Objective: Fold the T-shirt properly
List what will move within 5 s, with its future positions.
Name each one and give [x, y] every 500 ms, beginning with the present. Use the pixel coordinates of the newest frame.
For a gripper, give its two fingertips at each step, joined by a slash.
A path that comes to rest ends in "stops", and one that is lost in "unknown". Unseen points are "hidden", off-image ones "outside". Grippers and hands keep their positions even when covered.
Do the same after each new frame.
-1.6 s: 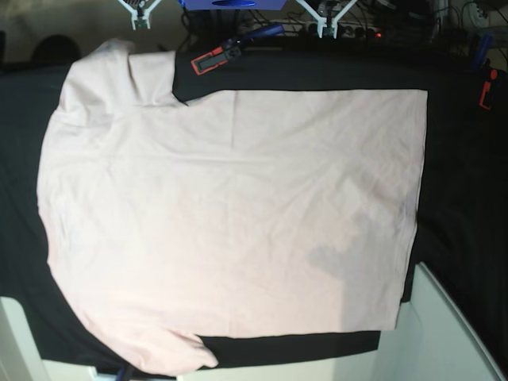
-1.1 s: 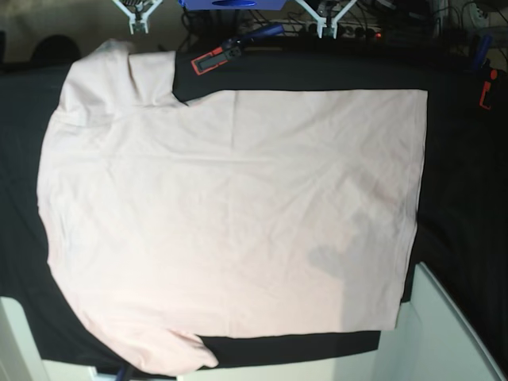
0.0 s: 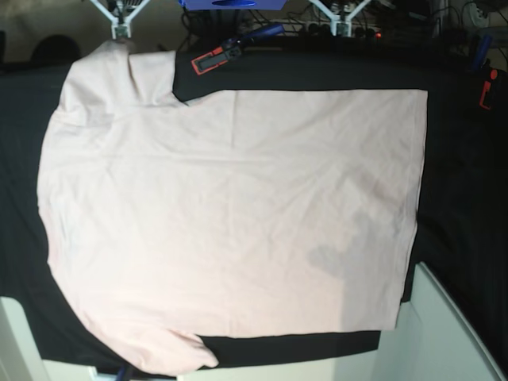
robot's left gripper: [331, 10]/[331, 10] [354, 47]/[354, 47] [398, 60]/[397, 60] [409, 102]/[409, 102] [415, 98]/[415, 98] [413, 99]/[412, 99] [412, 99]/[412, 99] [409, 91]/[409, 91] [406, 89]/[405, 89] [428, 80]/[409, 90] [426, 79]/[409, 90]
robot's right gripper: [132, 7]/[132, 7] [93, 39]/[92, 39] [56, 66]/[48, 66] [49, 132]/[40, 131] [33, 94]/[13, 91] [46, 108]/[25, 99] [69, 119]/[49, 114] [74, 125]/[54, 121] [70, 123]/[69, 123] stops

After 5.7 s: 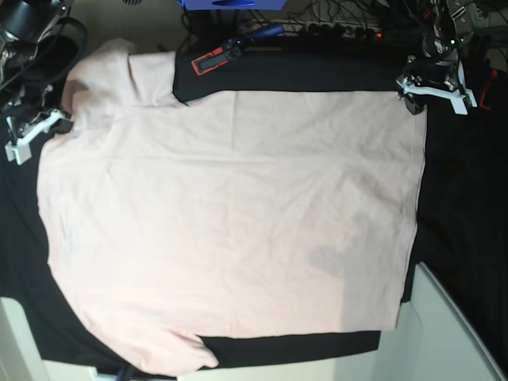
pale pink T-shirt: [221, 210] [221, 210] [221, 210] [221, 210] [221, 210] [221, 210] [221, 210] [221, 210] [221, 210] [221, 210] [207, 193]
robot's left gripper: [423, 94]/[405, 106] [425, 94]/[407, 105] [407, 106]/[388, 116] [395, 109]/[395, 109] [395, 108]/[394, 109] [394, 109]/[393, 109] [394, 109]/[393, 110] [394, 110]/[393, 110] [394, 109]/[393, 110] [394, 109]/[393, 110] [398, 132]/[397, 133]
robot's right gripper: [70, 125]/[69, 125] [70, 125]/[69, 125] [70, 125]/[69, 125] [70, 125]/[69, 125] [84, 124]/[69, 118] [80, 106]/[69, 100] [82, 90]/[72, 84] [92, 82]/[82, 76] [93, 73]/[87, 69] [93, 60]/[93, 60] [77, 28]/[77, 28]

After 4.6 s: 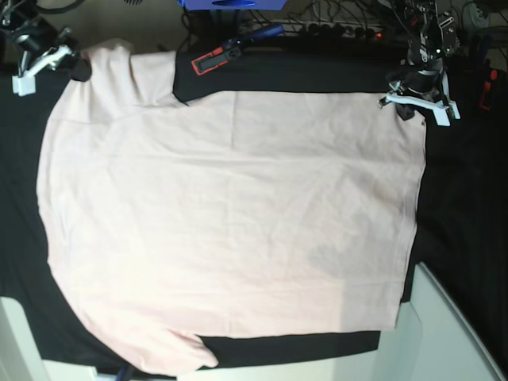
pale pink T-shirt: [221, 210] [203, 189] [206, 191] [209, 193] [210, 198] [206, 208] [205, 213] [206, 224] [207, 225] [205, 229] [204, 231]
robot's left gripper: [394, 109]/[393, 110] [398, 131]/[397, 132] [427, 116]/[426, 117] [425, 110]/[424, 110] [427, 134]/[427, 135] [424, 152]/[423, 152] [422, 152]/[421, 152] [432, 167]/[431, 168] [435, 178]/[435, 178] [411, 192]/[410, 192] [406, 200]/[402, 204]
robot's right gripper: [92, 59]/[91, 58] [73, 49]/[72, 49] [62, 70]/[61, 70] [37, 93]/[36, 93] [34, 109]/[33, 109] [42, 139]/[41, 139] [48, 157]/[47, 157] [48, 178]/[47, 178] [68, 178]/[67, 178] [59, 194]/[59, 194] [60, 195]/[57, 195]

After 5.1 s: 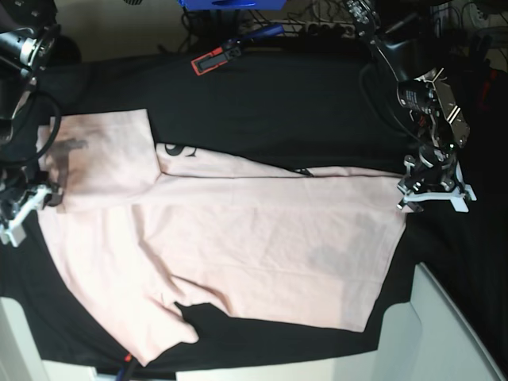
robot's left gripper: [414, 195]/[404, 206] [451, 182]/[433, 196] [432, 124]/[432, 124] [431, 121]/[431, 121] [431, 120]/[431, 121] [432, 116]/[431, 116] [432, 116]/[432, 116] [431, 116]/[431, 116] [431, 115]/[431, 115] [431, 116]/[431, 116] [431, 111]/[431, 111]
robot's right gripper: [60, 196]/[50, 195] [47, 165]/[28, 162] [74, 122]/[54, 120] [60, 112]/[42, 108] [61, 121]/[44, 116] [60, 129]/[45, 124] [56, 122]/[55, 122] [58, 144]/[57, 144] [93, 189]/[92, 189] [112, 231]/[112, 231] [114, 273]/[114, 273]

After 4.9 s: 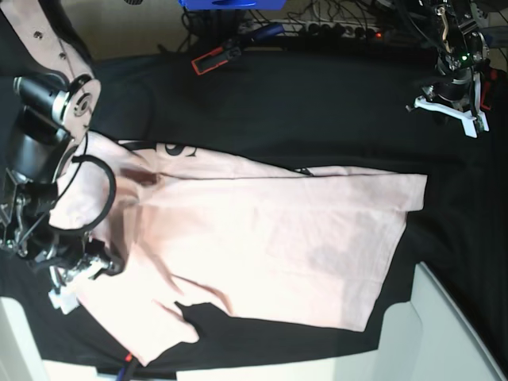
robot's left gripper: [431, 115]/[431, 115] [430, 101]/[430, 102] [429, 101]/[429, 101] [428, 102]/[428, 102] [428, 102]/[428, 102] [428, 118]/[409, 132] [434, 157]/[418, 177] [414, 165]/[407, 176] [415, 175]/[408, 185] [407, 173]/[401, 183] [406, 187]/[405, 188]
robot's right gripper: [121, 265]/[120, 265] [102, 285]/[101, 284] [93, 296]/[93, 295] [91, 308]/[90, 307] [101, 299]/[89, 291] [75, 200]/[61, 201] [77, 160]/[64, 161] [77, 160]/[65, 161] [77, 160]/[64, 161] [77, 160]/[64, 161] [80, 155]/[67, 156]

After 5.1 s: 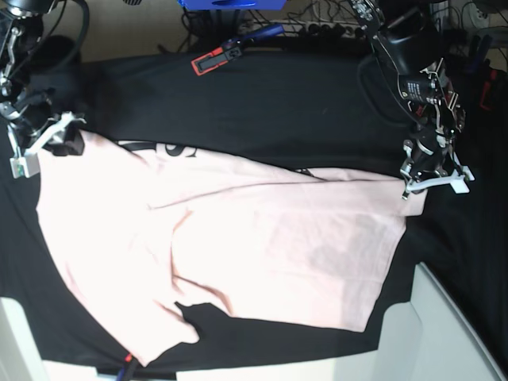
robot's left gripper: [406, 188]/[406, 189] [409, 203]/[408, 204] [404, 198]/[403, 200] [402, 189]/[398, 195] [401, 194]/[401, 194] [393, 230]/[393, 230] [392, 264]/[392, 264] [386, 264]/[386, 264] [399, 273]/[399, 274] [386, 261]/[377, 268] [422, 200]/[400, 213]
robot's right gripper: [82, 151]/[69, 151] [81, 158]/[69, 158] [80, 162]/[68, 162] [80, 164]/[68, 164] [80, 164]/[68, 164] [80, 163]/[67, 163] [80, 163]/[68, 163] [80, 162]/[68, 162] [80, 161]/[68, 161] [81, 155]/[69, 156] [92, 135]/[80, 134]

